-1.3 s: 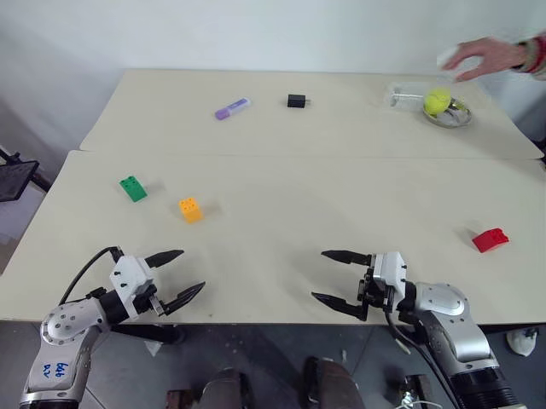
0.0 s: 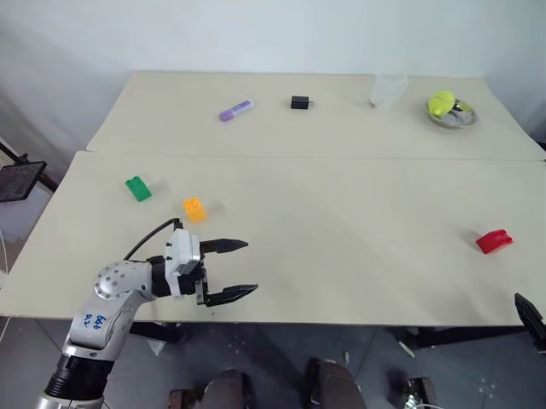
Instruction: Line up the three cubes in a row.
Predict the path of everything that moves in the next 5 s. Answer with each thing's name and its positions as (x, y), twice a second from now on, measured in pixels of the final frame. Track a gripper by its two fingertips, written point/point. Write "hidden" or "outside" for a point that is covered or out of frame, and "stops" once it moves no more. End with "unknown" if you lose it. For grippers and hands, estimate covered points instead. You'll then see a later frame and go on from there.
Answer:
red toy brick: (494, 241) (494, 241) (491, 237) (393, 236) (323, 239) (318, 241) (320, 240) (323, 242) stops
green toy brick: (138, 188) (138, 189) (137, 189) (139, 188) (137, 189) (131, 190) (138, 188) (140, 187) (134, 184) (192, 202) (265, 230)
left gripper: (248, 245)/(258, 285) (248, 243)/(258, 283) (241, 243)/(253, 281) (225, 251)/(237, 289) (207, 251)/(222, 285) (157, 240)/(183, 263) (61, 262)/(101, 256) (106, 207)/(140, 204) (123, 185)/(144, 182) (181, 198)/(191, 208) (256, 219)/(260, 238)
right gripper: (544, 277)/(515, 293) (510, 245)/(485, 249) (483, 226)/(464, 229) (378, 229)/(372, 241) (309, 220)/(309, 247) (319, 187)/(314, 231) (356, 219)/(341, 256) (343, 217)/(331, 256) (337, 219)/(327, 259) (365, 222)/(353, 262) (387, 231)/(373, 271)

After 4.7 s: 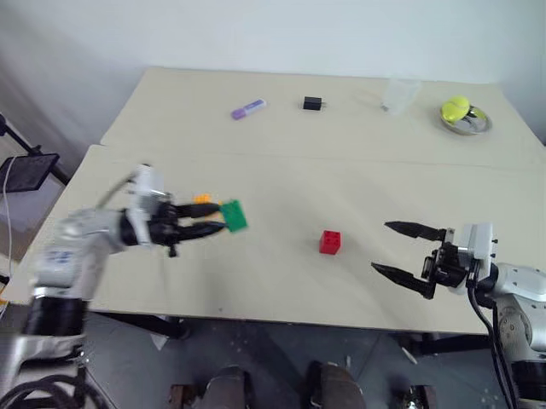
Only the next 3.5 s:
green toy brick: (233, 216) (286, 240) stops
orange toy brick: (205, 206) (195, 207) (193, 208) (196, 207) (200, 205) (197, 210) (218, 221) (236, 233)
clear plastic cup: (400, 95) (388, 90) (385, 90) (391, 92) (395, 93) (387, 91) stops
left gripper: (221, 206)/(227, 225) (280, 228)/(282, 246) (249, 216)/(252, 253) (192, 206)/(211, 238) (158, 201)/(183, 222) (195, 198)/(208, 217) (217, 214)/(223, 230) (235, 224)/(240, 244)
right gripper: (384, 223)/(370, 262) (390, 237)/(375, 277) (375, 229)/(360, 270) (357, 228)/(346, 270) (352, 223)/(341, 266) (358, 225)/(343, 268) stops

